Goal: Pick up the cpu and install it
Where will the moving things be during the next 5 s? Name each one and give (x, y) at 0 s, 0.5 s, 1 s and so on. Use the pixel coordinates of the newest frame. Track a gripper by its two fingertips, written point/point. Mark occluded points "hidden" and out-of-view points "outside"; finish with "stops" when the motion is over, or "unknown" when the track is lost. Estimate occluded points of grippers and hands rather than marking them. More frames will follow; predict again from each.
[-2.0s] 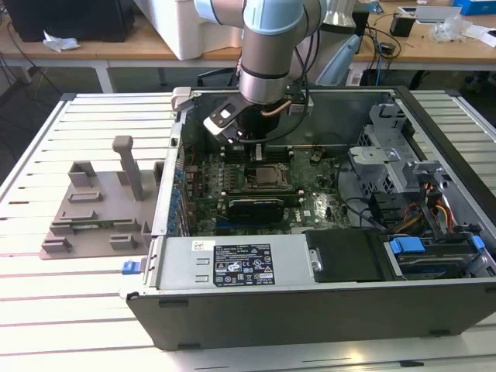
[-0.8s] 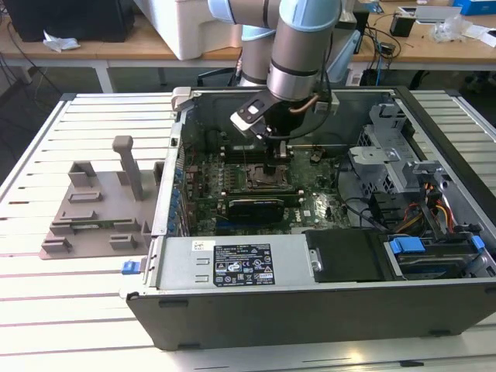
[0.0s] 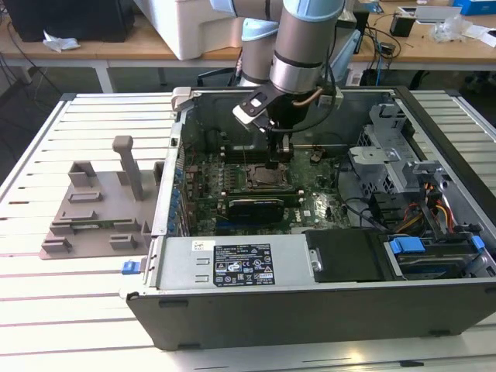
gripper: (271, 165)/(271, 165) (271, 160)/(271, 160) (272, 153)/(272, 153) stops

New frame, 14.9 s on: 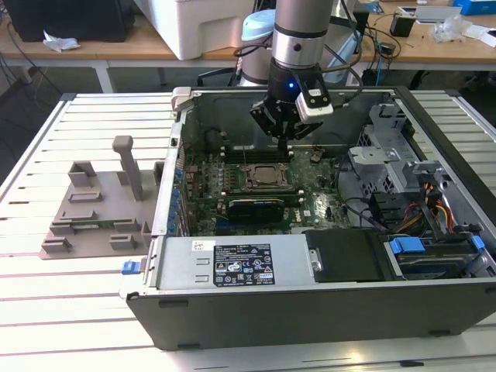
gripper: (281, 152)/(280, 152) (281, 152)/(281, 152) (281, 152)/(281, 152) (281, 152)/(281, 152) (281, 152)/(281, 152) (281, 152)/(281, 153) (282, 153)/(281, 153) (282, 153)/(281, 153) (278, 153)/(278, 153) (258, 153)/(258, 153) (249, 152)/(249, 152)

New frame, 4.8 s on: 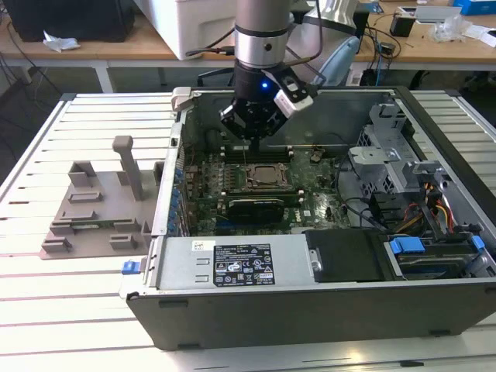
thin metal CPU socket lever: (245, 156) (245, 156) (245, 156) (245, 156) (245, 156) (245, 156) (251, 156) (261, 157) stops
gripper: (252, 152)/(252, 152) (245, 151)/(244, 151) (242, 148)/(242, 148) (239, 146)/(238, 146) (236, 142)/(236, 142) (238, 141)/(238, 141) (243, 141)/(243, 141) stops

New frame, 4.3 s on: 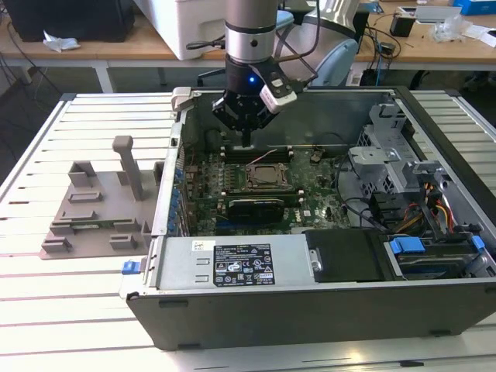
gripper: (245, 144)/(245, 144) (245, 143)/(245, 143) (245, 143)/(245, 143) (245, 143)/(245, 143) (245, 144)/(245, 144) (245, 147)/(245, 147) (245, 149)/(245, 149) (245, 152)/(245, 152) (246, 155)/(245, 155) stops

